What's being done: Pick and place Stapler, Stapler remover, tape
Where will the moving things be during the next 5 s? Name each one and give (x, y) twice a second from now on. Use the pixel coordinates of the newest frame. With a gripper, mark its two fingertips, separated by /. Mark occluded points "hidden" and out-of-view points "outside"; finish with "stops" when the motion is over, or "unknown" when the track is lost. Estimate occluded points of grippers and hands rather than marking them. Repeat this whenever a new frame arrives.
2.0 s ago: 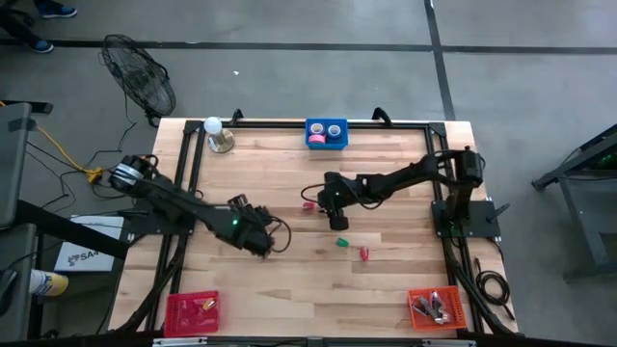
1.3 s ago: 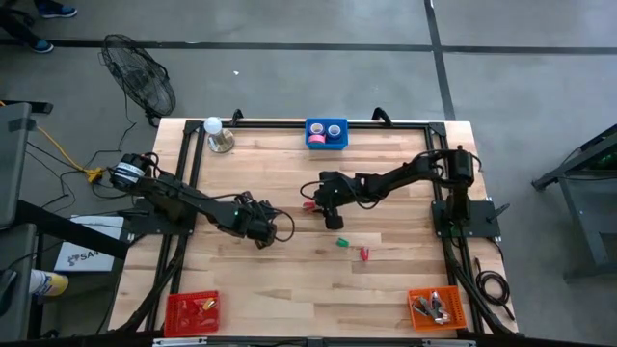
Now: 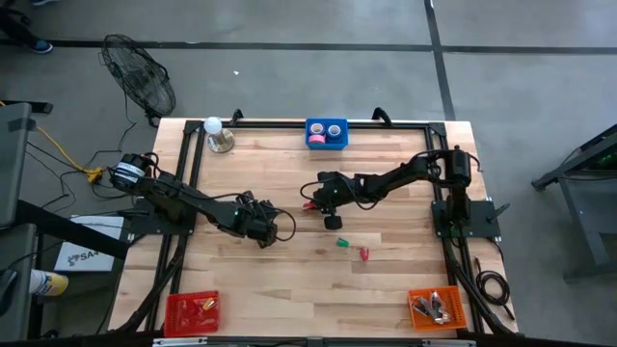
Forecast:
small pink stapler: (309, 206) (308, 212) (307, 217) (303, 217) stops
robot's left gripper: (265, 210)/(271, 220) (266, 210)/(272, 220) (278, 210)/(282, 222) (287, 213)/(289, 225) (294, 212)/(295, 225) (300, 213)/(300, 226) (299, 214)/(300, 226) (299, 217)/(300, 223) (299, 217)/(300, 223) (299, 215)/(299, 225) (297, 211)/(297, 220)
robot's right gripper: (311, 207)/(310, 204) (311, 209)/(310, 206) (308, 217)/(308, 214) (304, 219)/(304, 215) (303, 220)/(302, 217) stops

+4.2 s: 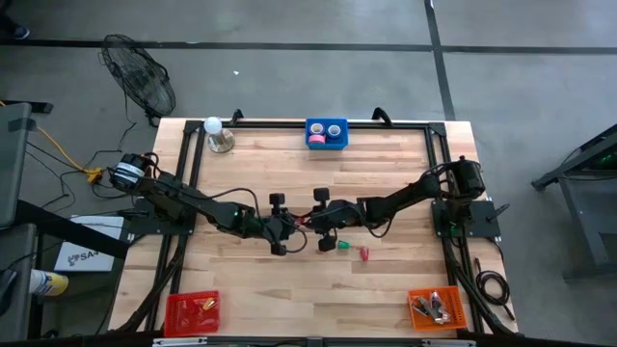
small pink stapler: (300, 221) (299, 220) (299, 219) (299, 218) (299, 218) (298, 217) (296, 215) (285, 210) hidden hidden hidden
robot's left gripper: (299, 216)/(300, 224) (298, 212)/(298, 222) (298, 212)/(299, 221) (297, 212)/(297, 221) (297, 214)/(297, 220) (297, 215)/(297, 221) (296, 214)/(297, 219) (284, 206)/(285, 211) (271, 201)/(272, 206) stops
robot's right gripper: (300, 223)/(299, 219) (299, 223)/(299, 219) (299, 221)/(299, 218) (300, 221)/(300, 218) (300, 221)/(300, 218) (300, 221)/(300, 217) (303, 220)/(303, 211) (314, 210)/(314, 201) (316, 191)/(316, 182) (320, 179)/(321, 169) (340, 137)/(346, 128)

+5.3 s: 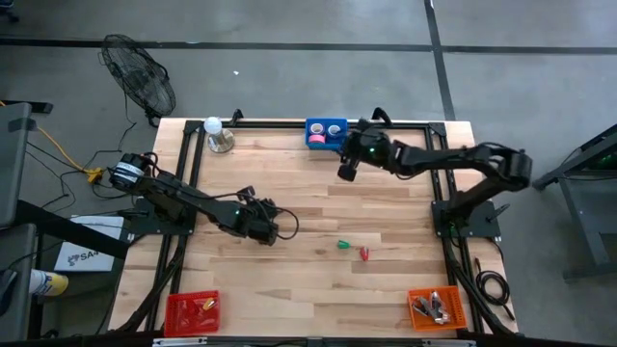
robot's left gripper: (267, 206)/(269, 210) (259, 217)/(261, 221) (235, 245)/(237, 251) (204, 296)/(207, 300) (196, 313)/(200, 317) (195, 312)/(200, 317) (179, 308)/(192, 321) (223, 254)/(232, 267) (255, 224)/(261, 237) (258, 225)/(264, 237) (264, 230)/(270, 242)
robot's right gripper: (333, 147)/(337, 138) (322, 165)/(325, 156) (324, 173)/(326, 163) (324, 188)/(326, 178) (322, 199)/(323, 189) (327, 212)/(327, 202) (330, 213)/(330, 203) (340, 214)/(340, 204) (357, 228)/(356, 218) (352, 241)/(350, 231) (352, 249)/(351, 239)

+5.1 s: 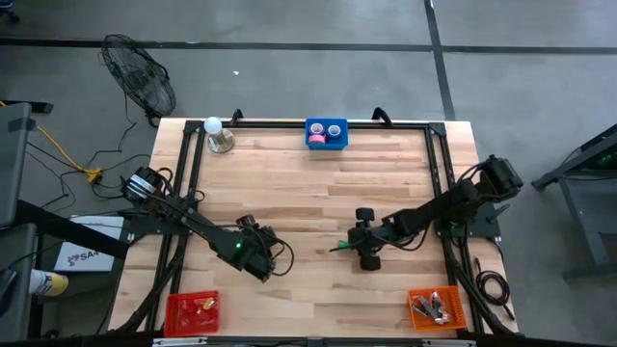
small green stapler: (343, 244) (343, 244) (343, 244) (343, 245) (340, 244) (333, 239) (326, 235) (323, 232) (320, 230) stops
robot's left gripper: (265, 231)/(271, 243) (266, 232)/(271, 245) (266, 232)/(271, 244) (266, 233)/(271, 245) (266, 234)/(271, 246) (279, 230)/(284, 242) (307, 223)/(310, 237) (316, 220)/(319, 234) stops
robot's right gripper: (352, 250)/(351, 240) (350, 252)/(349, 242) (347, 251)/(347, 241) (348, 253)/(348, 244) (348, 249)/(348, 246) (344, 247)/(344, 245) (328, 237)/(327, 234) (323, 230)/(323, 228) stops

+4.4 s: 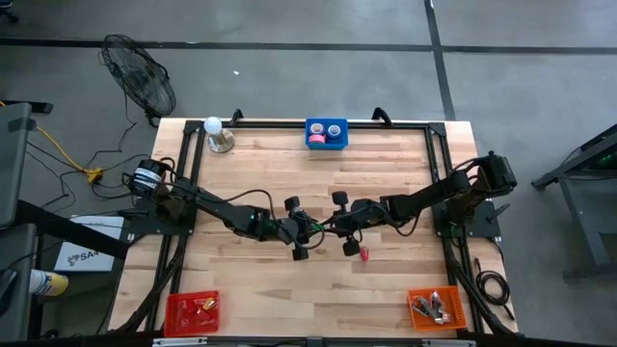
robot's left gripper: (318, 221)/(320, 230) (319, 223)/(320, 231) (319, 225)/(320, 229) (315, 223)/(316, 227) (305, 221)/(305, 225) (274, 233)/(275, 237) (237, 272)/(239, 276) (198, 311)/(201, 313) (183, 318)/(187, 320) (181, 315)/(189, 319) (179, 314)/(190, 320)
robot's right gripper: (320, 230)/(320, 227) (320, 230)/(320, 227) (320, 230)/(320, 228) (325, 229)/(324, 221) (335, 230)/(334, 221) stops

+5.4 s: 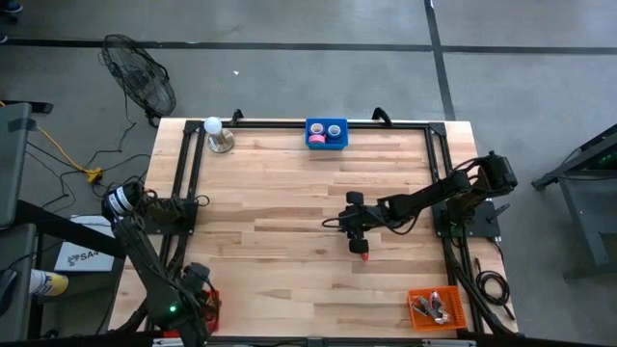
robot's left gripper: (185, 289)/(196, 295) (231, 249)/(240, 257) (258, 228)/(265, 237) (261, 223)/(267, 233) (274, 219)/(279, 229) (284, 224)/(288, 234) (287, 228)/(290, 238) stops
robot's right gripper: (338, 230)/(337, 221) (338, 227)/(338, 217) (342, 224)/(342, 215) (344, 218)/(344, 208) (362, 216)/(360, 206) (386, 241)/(378, 235) (376, 249)/(368, 248) (369, 248)/(361, 247) (369, 250)/(360, 251) (369, 250)/(362, 251) (371, 247)/(366, 246)

